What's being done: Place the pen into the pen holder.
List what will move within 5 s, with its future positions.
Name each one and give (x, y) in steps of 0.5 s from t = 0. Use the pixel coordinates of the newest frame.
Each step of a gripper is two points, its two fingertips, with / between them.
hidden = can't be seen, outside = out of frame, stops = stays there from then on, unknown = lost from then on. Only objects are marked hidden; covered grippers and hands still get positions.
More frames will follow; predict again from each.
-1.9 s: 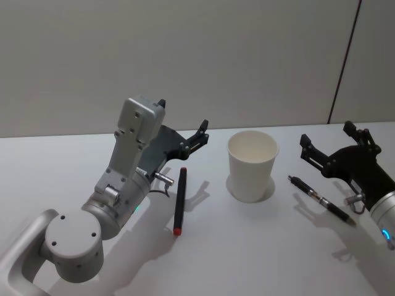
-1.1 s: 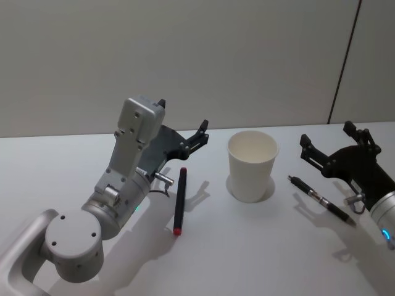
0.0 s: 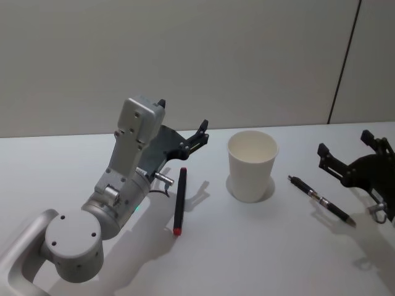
right gripper: (322, 146)/(365, 133) (322, 157)/(364, 145) (320, 170)/(360, 157) (311, 185)/(349, 169) (306, 194)/(343, 177) (304, 198)/(340, 183) (301, 199)/(338, 185) (301, 198)/(334, 186) (302, 196)/(330, 186) (305, 194)/(330, 185) (308, 193)/(329, 185)

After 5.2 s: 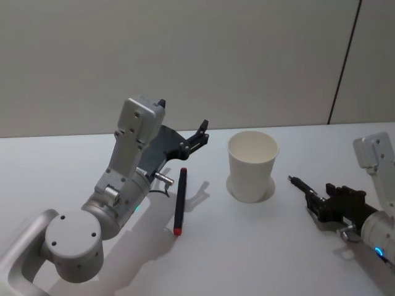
black and silver pen: (322, 200) (322, 200) (320, 196) (315, 176) (314, 141) (311, 110) (307, 83) (287, 80) (264, 89) (249, 98) (246, 104)
right gripper: (309, 193)/(328, 186) (313, 192)/(323, 188) (313, 188)/(321, 185) (310, 170)/(319, 166) (310, 136)/(319, 133) (307, 108)/(317, 103) (302, 82)/(314, 76) (282, 80)/(294, 73) (260, 88)/(270, 81) (246, 97)/(255, 91) (243, 103)/(252, 97)

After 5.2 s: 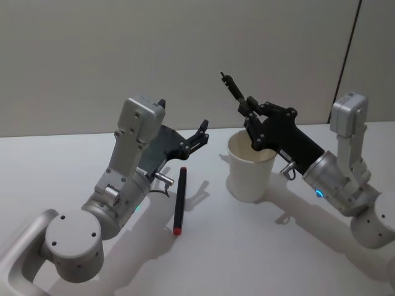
black and silver pen: (245, 107) (241, 133) (238, 154) stops
left gripper: (162, 102)/(205, 122) (162, 102)/(205, 122) (162, 102)/(205, 122) (162, 102)/(205, 122) (162, 102)/(205, 122) (162, 102)/(205, 122) (162, 102)/(205, 122) (162, 102)/(205, 122) (159, 108)/(202, 128) (159, 123)/(202, 142) (165, 145)/(207, 164)
right gripper: (242, 105)/(251, 99) (234, 110)/(254, 96) (228, 114)/(258, 91) (247, 106)/(282, 84) (266, 105)/(303, 87) (283, 119)/(323, 103) (299, 131)/(341, 118) (304, 136)/(347, 123) stops

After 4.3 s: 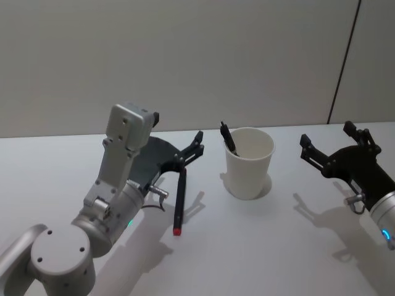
left gripper: (156, 114)/(200, 133) (162, 136)/(205, 155) (168, 157)/(210, 177) (173, 176)/(214, 194) (170, 184)/(211, 198) (166, 190)/(207, 202) (162, 195)/(203, 205) (162, 197)/(200, 207) (164, 197)/(198, 207) (170, 199)/(194, 205) (174, 200)/(192, 205)

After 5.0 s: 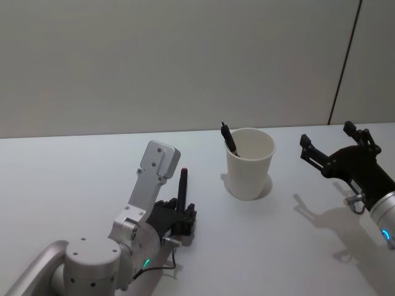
black marker with red ends: (181, 202) (183, 201) (185, 201) (183, 198) (172, 182) (152, 156) (142, 126) (163, 110) (202, 114) (240, 128) (260, 137)
left gripper: (174, 200)/(192, 205) (176, 201)/(189, 205) (177, 202)/(187, 205) (175, 198)/(186, 202) (164, 182)/(176, 186) (145, 155)/(157, 159) (134, 125)/(148, 129) (154, 108)/(168, 115) (192, 113)/(204, 123) (224, 129)/(236, 142) (242, 140)/(252, 154)

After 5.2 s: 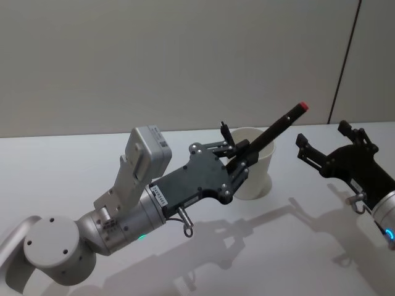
right gripper: (300, 136)/(342, 124) (301, 145)/(337, 135) (302, 154)/(330, 147) (304, 150)/(320, 152) (297, 136)/(308, 145) (288, 122)/(296, 138) (279, 115)/(289, 132) (275, 116)/(287, 133) (272, 115)/(285, 133) (271, 116)/(284, 131) (273, 118)/(282, 129)

